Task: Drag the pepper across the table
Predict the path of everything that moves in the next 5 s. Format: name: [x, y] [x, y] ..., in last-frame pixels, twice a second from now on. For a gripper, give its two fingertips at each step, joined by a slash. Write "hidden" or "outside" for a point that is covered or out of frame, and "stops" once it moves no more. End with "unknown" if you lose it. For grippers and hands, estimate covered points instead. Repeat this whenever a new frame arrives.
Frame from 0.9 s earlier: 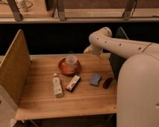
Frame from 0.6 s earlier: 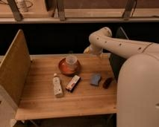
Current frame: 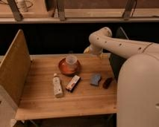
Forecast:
robot's right gripper: [85, 54]/[100, 59] [85, 54]/[100, 59] [85, 54]/[100, 59] [96, 61]/[112, 67] [97, 69]/[113, 75] [97, 69]/[113, 75] [94, 70]/[110, 75] [93, 76]/[109, 83] [100, 79]/[114, 87] [103, 78]/[118, 86] [104, 80]/[118, 88]

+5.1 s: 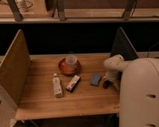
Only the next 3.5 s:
dark red pepper: [108, 83] [108, 83] [107, 84] [106, 86] [102, 87] [95, 88] [89, 88] [83, 88]
robot's right gripper: [104, 81]/[118, 88] [104, 82]/[117, 90] [106, 85]/[111, 88] [107, 87]/[107, 87] [102, 89]/[103, 89] [95, 89]/[96, 89] [88, 89]/[89, 89] [82, 89]/[83, 89]

